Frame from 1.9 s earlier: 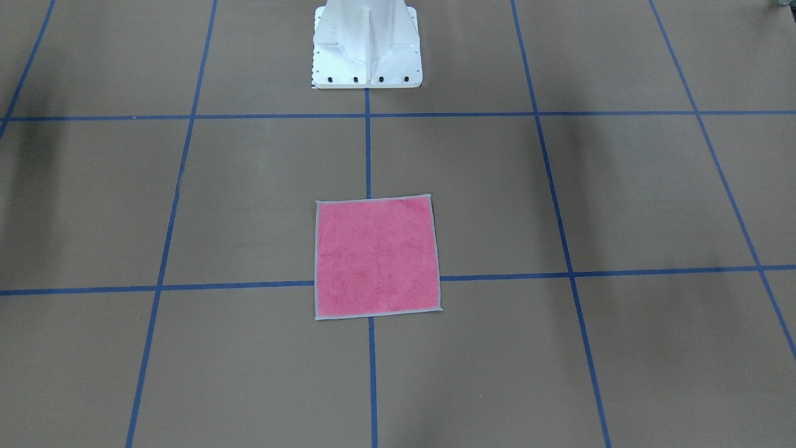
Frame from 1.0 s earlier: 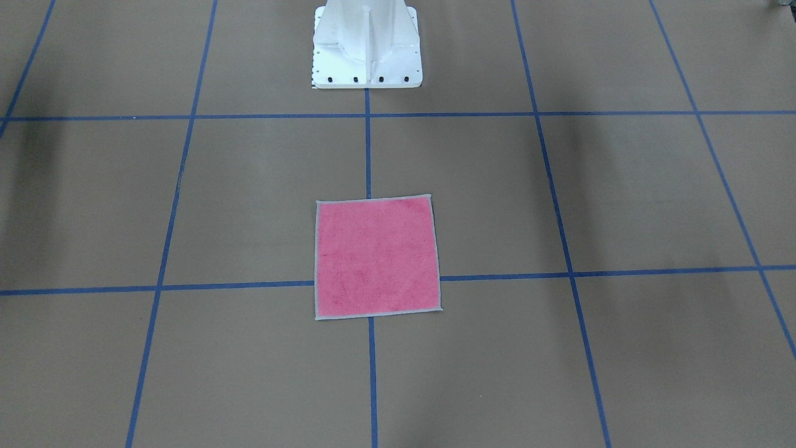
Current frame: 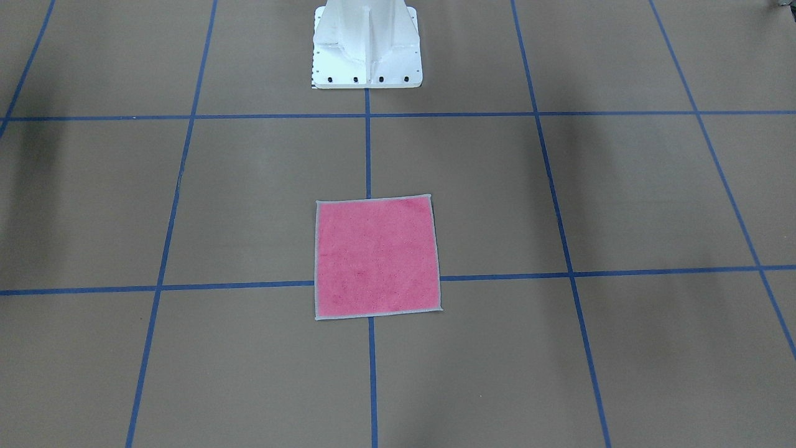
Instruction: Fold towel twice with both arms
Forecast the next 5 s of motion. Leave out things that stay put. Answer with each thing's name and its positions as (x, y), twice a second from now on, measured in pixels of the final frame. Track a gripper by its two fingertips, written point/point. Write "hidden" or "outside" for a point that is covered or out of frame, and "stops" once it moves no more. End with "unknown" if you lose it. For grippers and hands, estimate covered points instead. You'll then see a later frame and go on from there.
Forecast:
robot's left gripper: outside outside outside outside outside/(767, 178) (772, 181)/(736, 186) (755, 184)/(720, 190) stops
robot's right gripper: outside outside (17, 190)/outside (151, 198)/(114, 194) (271, 185)/(235, 179) (323, 178)/(288, 169) (343, 190)/(310, 181) (343, 202)/(313, 194) (342, 206)/(315, 198) (336, 207)/(322, 202) (333, 205)/(327, 203)

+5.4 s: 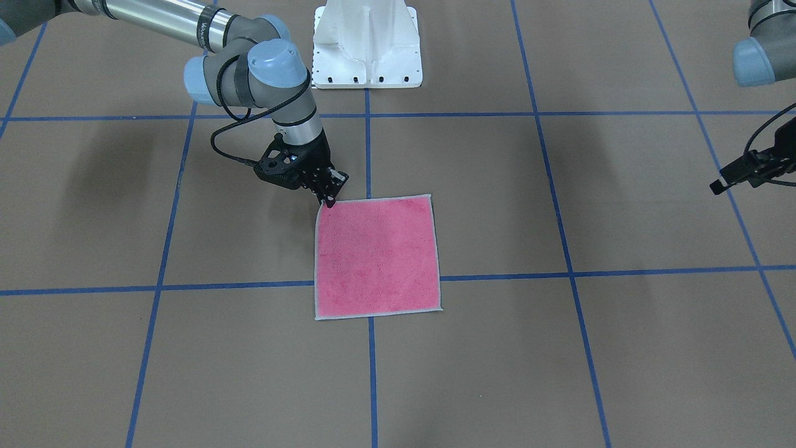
pink and grey towel: (377, 256) (377, 256) (377, 256) (377, 256) (377, 256) (377, 256) (369, 251) (360, 245) (352, 238) (347, 232) (346, 231)
robot's left gripper: (751, 185)/(715, 191) (751, 185)/(715, 191) (751, 185)/(715, 190) (751, 185)/(715, 190) (751, 184)/(715, 191) (747, 185)/(713, 192) (707, 197)/(673, 207) (609, 200)/(574, 212) (504, 171)/(471, 185) (451, 159)/(417, 170) (425, 165)/(395, 174)
robot's right gripper: (333, 205)/(326, 203) (332, 205)/(326, 203) (331, 206)/(324, 203) (329, 205)/(324, 203) (328, 204)/(324, 203) (326, 204)/(325, 203) (315, 197)/(314, 197) (302, 188)/(301, 188) (299, 175)/(298, 175) stops

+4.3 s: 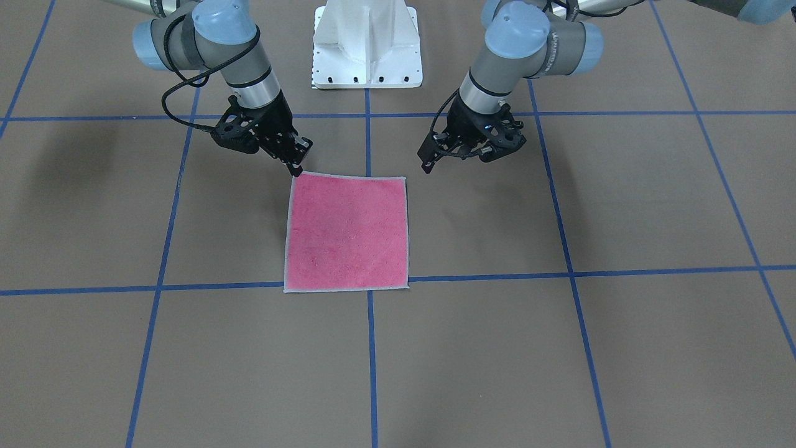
robot's left gripper: (462, 160)/(429, 172) (430, 163)/(398, 173) (419, 169)/(393, 177) (413, 173)/(389, 180) (410, 176)/(390, 181) (410, 177)/(392, 182) (410, 178)/(393, 183) (408, 179)/(394, 183) (406, 180)/(397, 183) (398, 180)/(398, 180) (396, 175)/(396, 175)

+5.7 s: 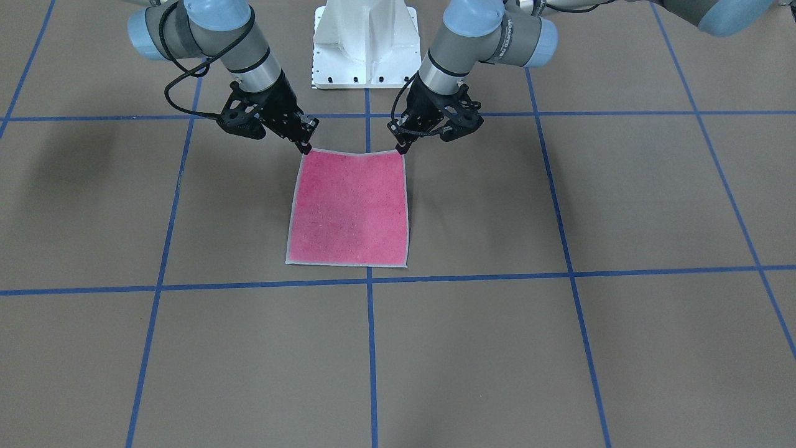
robot's left gripper: (399, 154)/(398, 154) (398, 140)/(397, 140) (395, 137)/(395, 137) (405, 162)/(405, 162) (403, 185)/(403, 185) (407, 202)/(407, 202) (407, 208)/(407, 208) (406, 215)/(406, 216) (409, 223)/(409, 223) stops
robot's right gripper: (309, 152)/(308, 152) (310, 143)/(310, 143) (312, 138)/(312, 138) (307, 164)/(306, 163) (301, 180)/(300, 180) (300, 194)/(299, 194) (299, 205)/(298, 204) (300, 210)/(299, 210) (298, 213)/(298, 213) stops

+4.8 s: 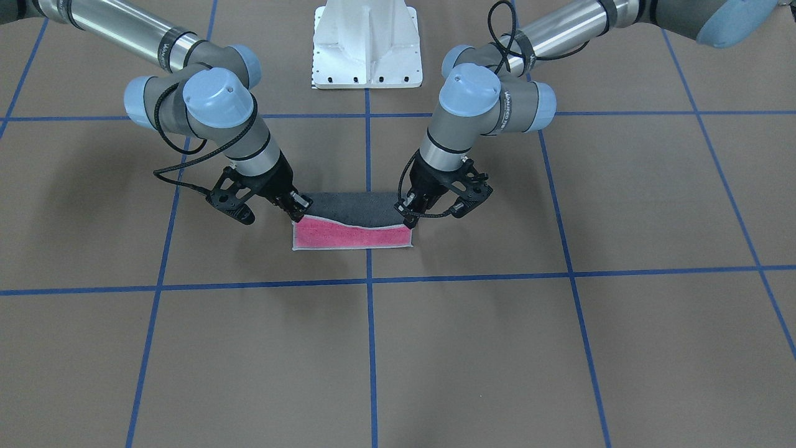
pink and grey towel: (353, 220) (353, 220) (353, 220) (353, 220) (353, 220) (353, 220) (353, 220) (353, 220) (353, 220) (353, 220) (356, 196)
robot's left gripper: (408, 227)/(408, 227) (409, 229)/(409, 229) (415, 230)/(405, 236) (421, 227)/(398, 242) stops
robot's right gripper: (300, 218)/(299, 218) (299, 221)/(298, 220) (307, 230)/(286, 219) (311, 229)/(280, 211) (308, 215)/(286, 191) (316, 208)/(304, 184) (317, 208)/(309, 188) (317, 207)/(311, 189) (318, 201)/(316, 195) (317, 197)/(317, 196) (326, 167)/(325, 166)

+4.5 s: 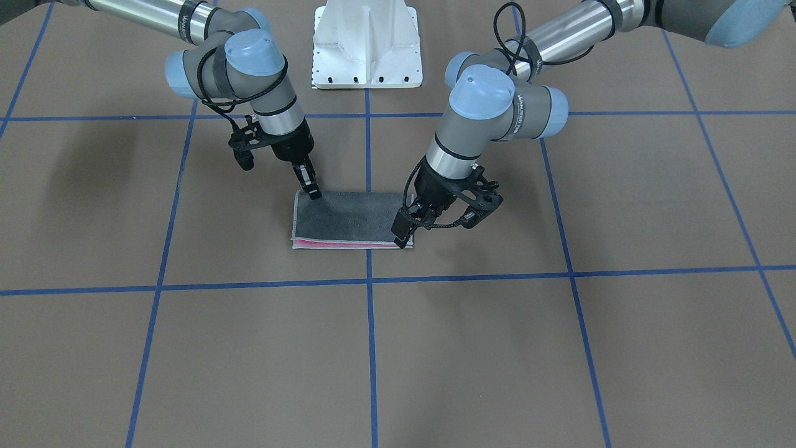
pink and grey towel: (353, 220) (355, 196) (358, 172) (358, 168) (358, 168) (358, 168) (358, 168) (358, 168) (359, 169) (367, 178) (379, 217)
robot's left gripper: (424, 229)/(399, 246) (420, 227)/(395, 243) (412, 212)/(385, 226) (414, 192)/(388, 206) (406, 171)/(383, 183) (410, 167)/(391, 178) (410, 167)/(395, 176) (405, 171)/(400, 174) (399, 172)/(399, 172) (403, 193)/(402, 193) (398, 241)/(397, 241)
robot's right gripper: (317, 197)/(317, 196) (325, 168)/(325, 168) (343, 131)/(343, 130) (335, 146)/(325, 128) (320, 174)/(303, 147) (319, 183)/(302, 156) stops

